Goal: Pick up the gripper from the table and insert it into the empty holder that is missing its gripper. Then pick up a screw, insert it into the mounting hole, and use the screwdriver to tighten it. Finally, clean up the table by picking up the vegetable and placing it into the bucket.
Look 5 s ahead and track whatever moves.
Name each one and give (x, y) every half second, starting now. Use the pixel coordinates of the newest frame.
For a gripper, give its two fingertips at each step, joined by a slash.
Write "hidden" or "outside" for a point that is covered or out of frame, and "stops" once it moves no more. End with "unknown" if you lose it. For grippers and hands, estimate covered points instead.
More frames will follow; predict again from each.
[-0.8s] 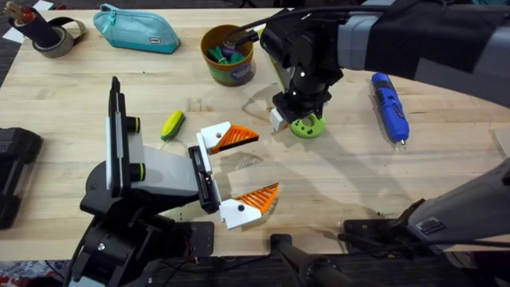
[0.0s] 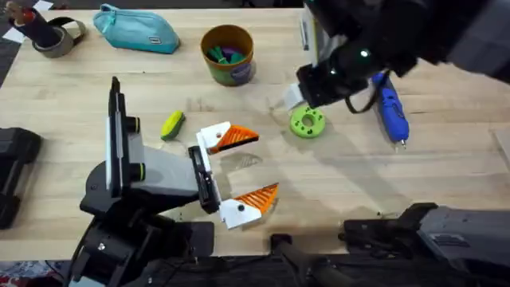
robot's right gripper: (296, 105)/(314, 98) (307, 127)/(325, 122) (304, 130)/(322, 127) (302, 136)/(319, 133) (300, 137)/(316, 133) (300, 133)/(316, 130) (300, 133)/(316, 130) (301, 135)/(317, 132) (301, 135)/(316, 132) (307, 133)/(313, 132) (304, 130)/(309, 129)

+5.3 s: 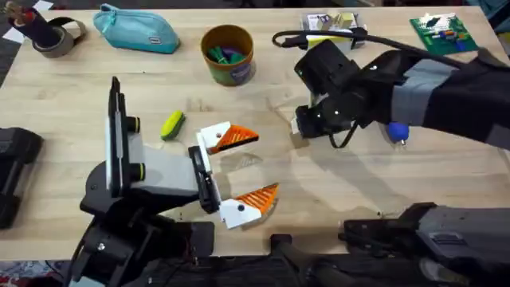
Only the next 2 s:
robot's right gripper: (303, 130)/(309, 129) (301, 127)/(308, 125) (301, 126)/(305, 125) (302, 125)/(302, 125) (305, 113)/(305, 113)

